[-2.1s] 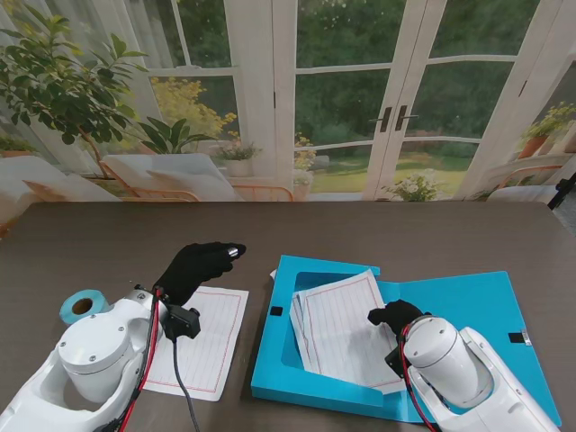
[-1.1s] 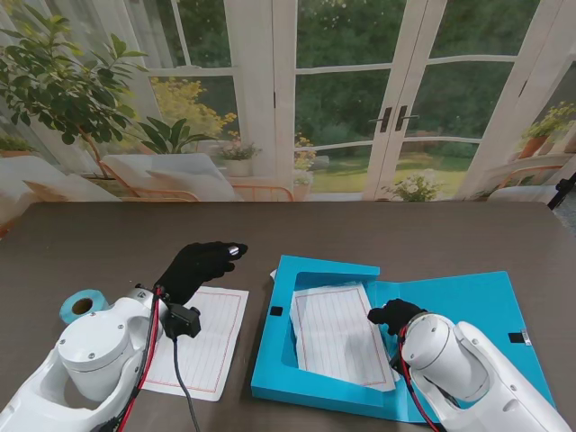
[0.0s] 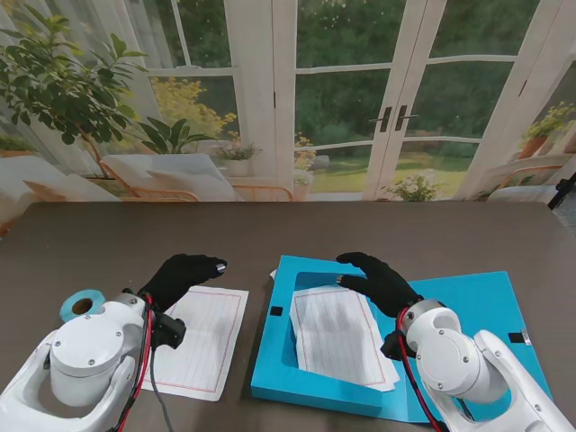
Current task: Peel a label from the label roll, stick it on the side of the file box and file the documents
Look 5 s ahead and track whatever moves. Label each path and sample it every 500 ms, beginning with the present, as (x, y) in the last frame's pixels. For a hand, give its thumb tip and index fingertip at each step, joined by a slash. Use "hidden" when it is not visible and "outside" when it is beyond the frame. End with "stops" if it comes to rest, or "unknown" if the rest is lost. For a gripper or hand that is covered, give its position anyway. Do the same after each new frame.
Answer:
left black-gloved robot hand: (223, 267)/(226, 263) (198, 290)/(188, 295) (171, 314)/(147, 329) (157, 328)/(127, 347) (162, 328)/(139, 341) (165, 323)/(146, 338) (166, 321)/(149, 337) (168, 318)/(151, 336) (168, 321)/(153, 337) (165, 330)/(160, 335) (166, 328)/(162, 333)
right black-gloved robot hand: (338, 280)/(337, 259) (331, 282)/(328, 258) (323, 285)/(319, 256) (319, 286)/(313, 256) (319, 287)/(313, 259) (321, 287)/(314, 260) (322, 287)/(315, 261) stops

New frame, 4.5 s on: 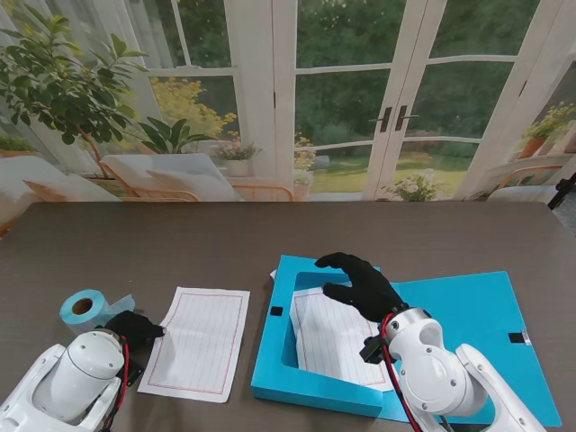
white lined sheet with red border: (198, 344) (200, 344) (200, 341) (193, 321) (196, 314) (219, 290) (243, 276) (260, 267) (269, 264) (277, 261) (288, 267)
left black-gloved robot hand: (165, 330)/(160, 335) (166, 328)/(162, 332) (167, 319)/(164, 324) (169, 293)/(167, 297) (177, 280)/(174, 284) (195, 251)/(193, 256) (217, 233)/(215, 237) (233, 224)/(231, 229) (241, 230)/(240, 234) (245, 241)/(244, 243) (248, 252)/(248, 254)
right black-gloved robot hand: (324, 288)/(316, 264) (324, 289)/(315, 265) (324, 288)/(314, 266) (325, 287)/(315, 266) (325, 286)/(314, 266) (323, 283)/(313, 266) (321, 304)/(310, 274) (318, 311)/(309, 274) (319, 295)/(313, 259) (312, 271)/(317, 264) (324, 269)/(330, 265)

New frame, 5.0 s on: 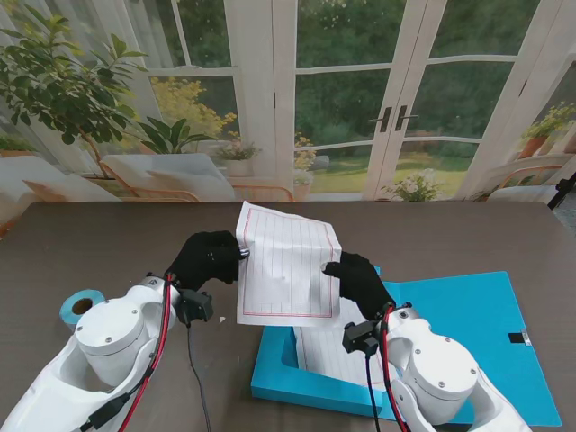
white lined sheet with red border: (288, 267) (299, 281) (315, 298) (331, 316) (338, 320) (343, 321) (345, 320) (347, 319) (348, 323) (347, 327) (347, 329)
left black-gloved robot hand: (248, 252)/(248, 254) (250, 259)/(250, 264) (243, 258)/(248, 260) (230, 256)/(235, 252) (227, 257)/(232, 253) stops
right black-gloved robot hand: (324, 269)/(330, 265) (327, 271)/(334, 271) (335, 278)/(342, 279) (345, 294)/(353, 293) (354, 301)/(362, 299) (361, 307)/(369, 304) (362, 307)/(371, 305) (364, 307)/(373, 305) (365, 313)/(375, 308) (364, 319)/(375, 309) (363, 321)/(377, 303)

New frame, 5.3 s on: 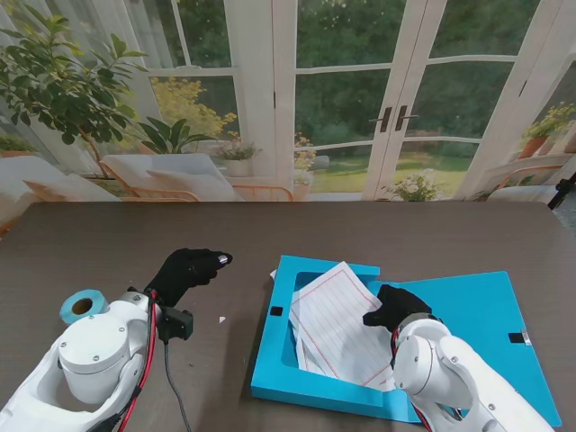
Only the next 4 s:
left black-gloved robot hand: (226, 259)/(232, 257) (225, 260)/(232, 259) (225, 261)/(231, 260) (224, 261)/(230, 261) (225, 261)/(231, 260) (228, 260)/(234, 255) (238, 260)/(243, 248) (249, 261)/(253, 240) (255, 261)/(259, 236)
right black-gloved robot hand: (364, 320)/(378, 297) (358, 320)/(369, 302) (360, 327)/(371, 312) (360, 325)/(371, 309) (361, 321)/(371, 302) (360, 313)/(367, 292) (357, 294)/(357, 272) (354, 275)/(346, 251) (352, 264)/(339, 239)

